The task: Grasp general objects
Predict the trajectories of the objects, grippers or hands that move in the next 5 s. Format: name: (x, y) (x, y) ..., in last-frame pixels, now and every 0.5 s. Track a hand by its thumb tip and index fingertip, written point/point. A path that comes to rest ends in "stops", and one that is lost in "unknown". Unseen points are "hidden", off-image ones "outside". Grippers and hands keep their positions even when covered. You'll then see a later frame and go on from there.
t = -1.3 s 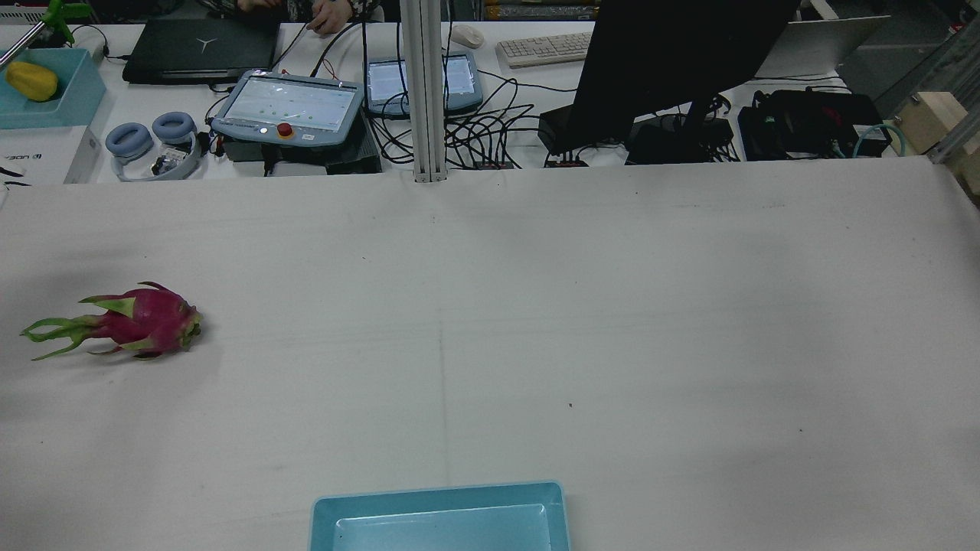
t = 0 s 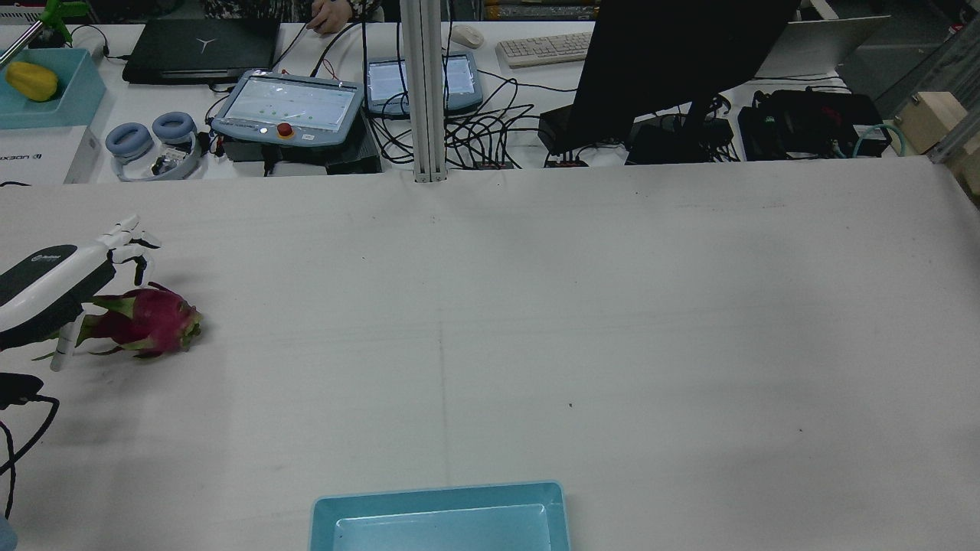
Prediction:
pink dragon fruit: (139, 321) (139, 321) (139, 321) (141, 323) (145, 326) (130, 337) (133, 335) (136, 333) (145, 330) (254, 342) (338, 426)
five-fingered robot hand: (57, 367)/(138, 283) (73, 375)/(154, 293) (90, 383)/(171, 303) (100, 389)/(182, 311) (106, 393)/(184, 314) (104, 380)/(176, 333) (104, 384)/(177, 321) (104, 388)/(177, 309) (103, 386)/(176, 306) (196, 380)/(274, 314) (267, 453)/(353, 400)

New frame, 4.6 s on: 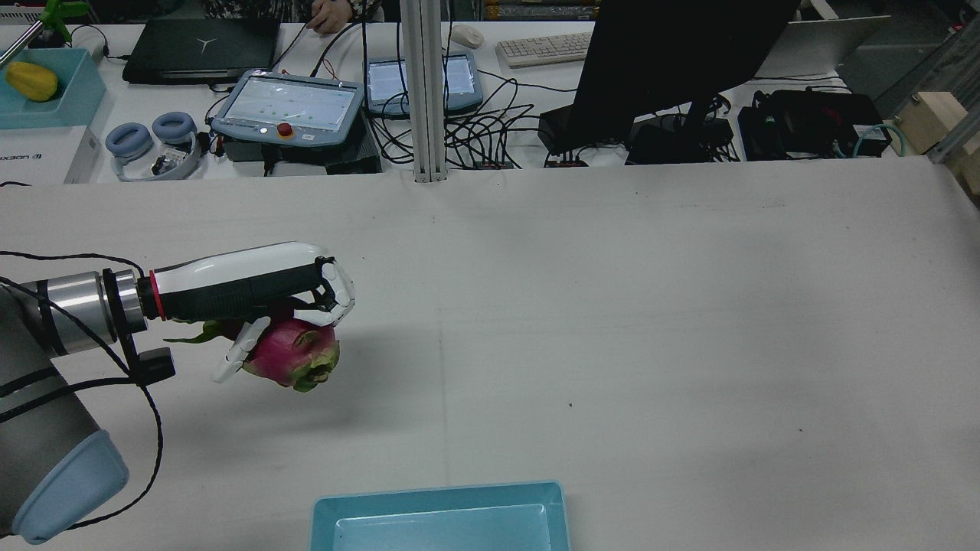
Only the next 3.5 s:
pink dragon fruit: (279, 344) (346, 438) hidden hidden hidden (467, 548) (476, 545) (484, 542)
five-fingered robot hand: (217, 380)/(297, 315) (278, 467)/(365, 417) (344, 520)/(430, 501) (385, 549)/(471, 549) (376, 549)/(481, 549) (351, 545)/(483, 540) (325, 525)/(451, 502) (303, 508)/(424, 471)

